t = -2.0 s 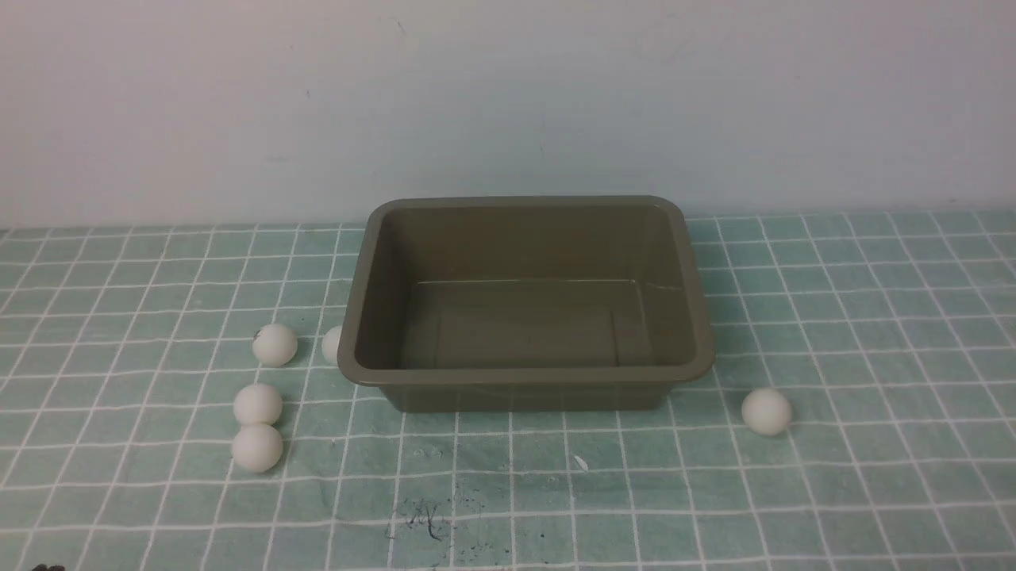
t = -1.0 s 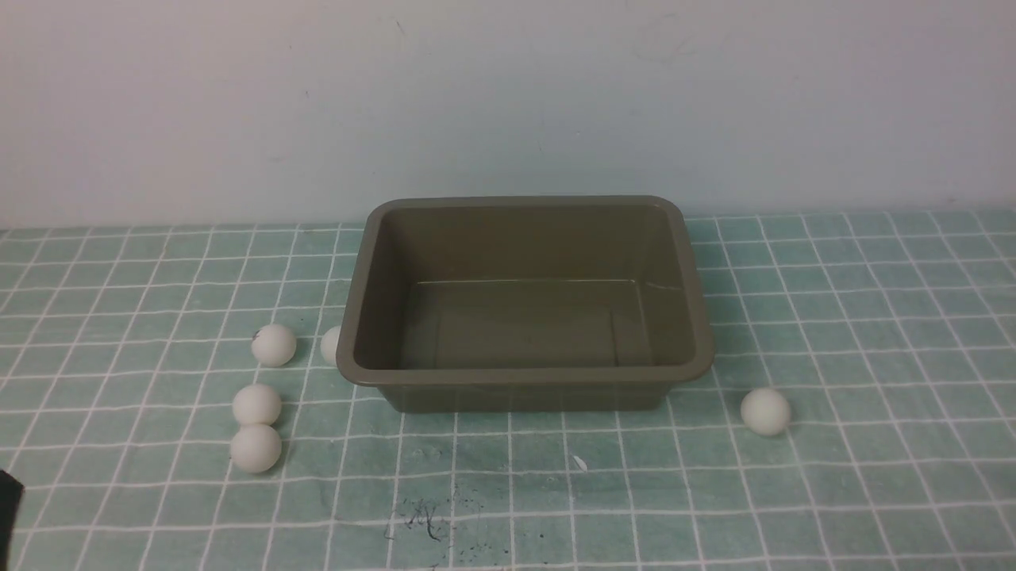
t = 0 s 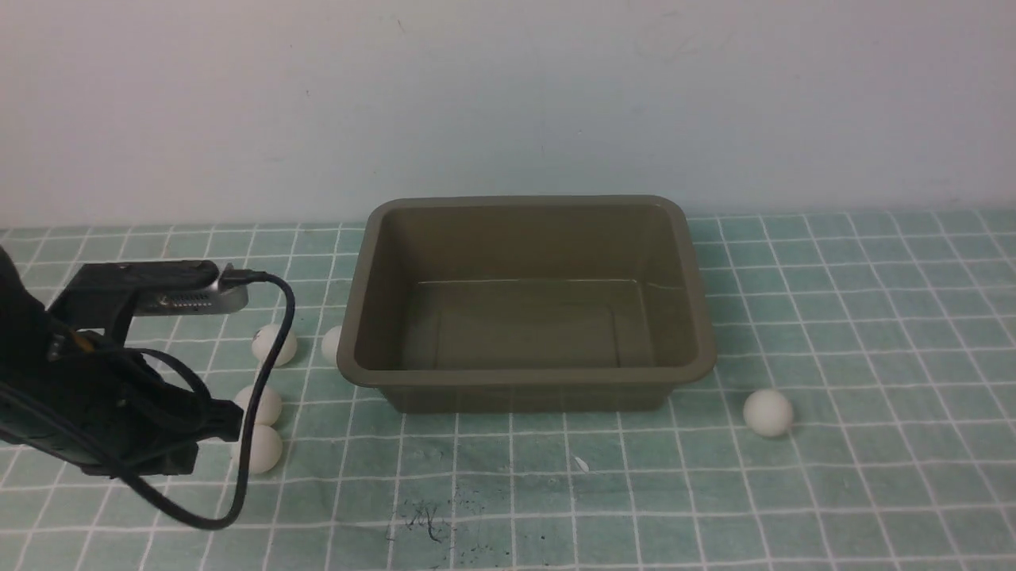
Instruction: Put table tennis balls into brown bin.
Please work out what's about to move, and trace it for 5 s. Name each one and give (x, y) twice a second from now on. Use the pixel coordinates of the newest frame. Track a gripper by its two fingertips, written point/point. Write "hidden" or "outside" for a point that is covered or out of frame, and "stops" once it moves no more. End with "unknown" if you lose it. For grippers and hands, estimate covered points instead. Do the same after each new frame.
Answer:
white table tennis ball: (257, 447) (257, 447) hidden hidden (466, 348) (512, 335) (509, 353) (520, 360) (601, 343) (630, 319) (630, 321)
white table tennis ball: (257, 406) hidden hidden hidden (257, 406) (257, 406) (295, 285) (443, 297) (423, 321) (422, 322) (431, 351)
white table tennis ball: (275, 344) (275, 344) (275, 344) (275, 344) (275, 344) hidden (275, 344) (275, 344) (272, 344) (285, 336) (410, 308)
white table tennis ball: (767, 411) (767, 411) (767, 411) hidden (638, 197) (584, 305) (571, 325) (565, 321) stops
robot's left gripper: (184, 459)/(184, 459) (224, 431)/(274, 433) (238, 457)/(279, 458) (356, 278)/(398, 282) (303, 254)/(307, 254) (228, 362)/(265, 365) (249, 310)/(287, 312) (418, 253)/(470, 270) (261, 287)/(272, 289) (248, 338)/(283, 343) (380, 186)/(415, 190)
robot's right gripper: outside outside (863, 331)/(932, 332) (736, 404)/(796, 401) (676, 241)/(717, 238) (678, 115)/(735, 98) outside outside outside stops

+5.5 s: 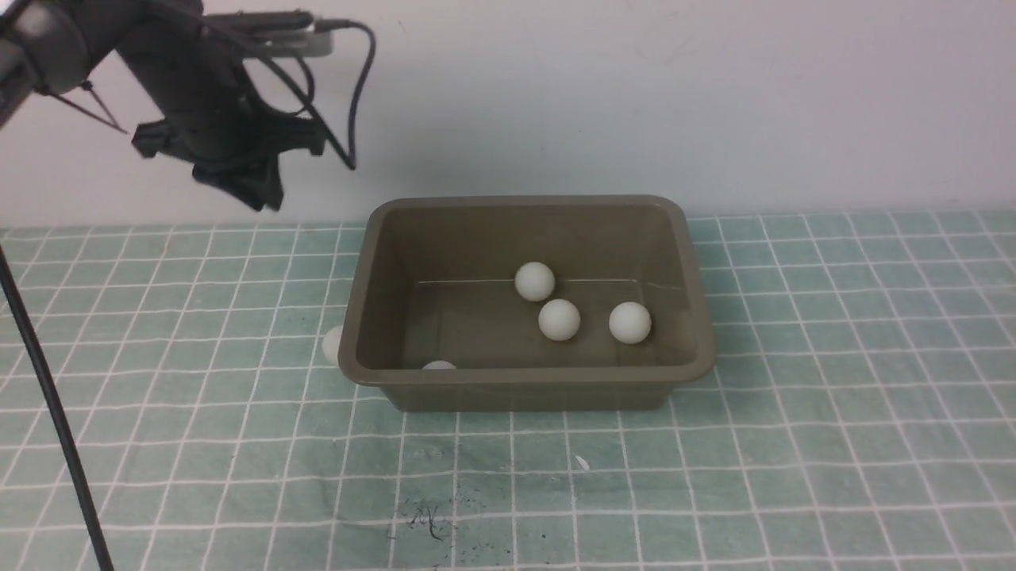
brown plastic bin: (525, 301) (533, 301) (564, 300) stops
white table tennis ball: (630, 322) (632, 333) (664, 325) (656, 313) stops
white table tennis ball: (440, 381) (502, 376) (540, 373) (537, 373) (526, 374) (508, 375) (495, 376) (494, 376) (500, 376) stops
white table tennis ball: (535, 281) (622, 278) (633, 274) (614, 278) (590, 284) (576, 284) (590, 284) stops
white table tennis ball: (343, 346) (343, 346) (317, 336) hidden (514, 320) (540, 336) (560, 353) stops
robot's left gripper: (272, 200)/(282, 200) (316, 321)/(349, 325) (305, 343)/(339, 350) (468, 196)/(503, 203) (407, 44)/(412, 45) (232, 83)/(232, 83) (186, 349)/(186, 349) (83, 386)/(83, 386) (11, 531)/(11, 531) outside outside

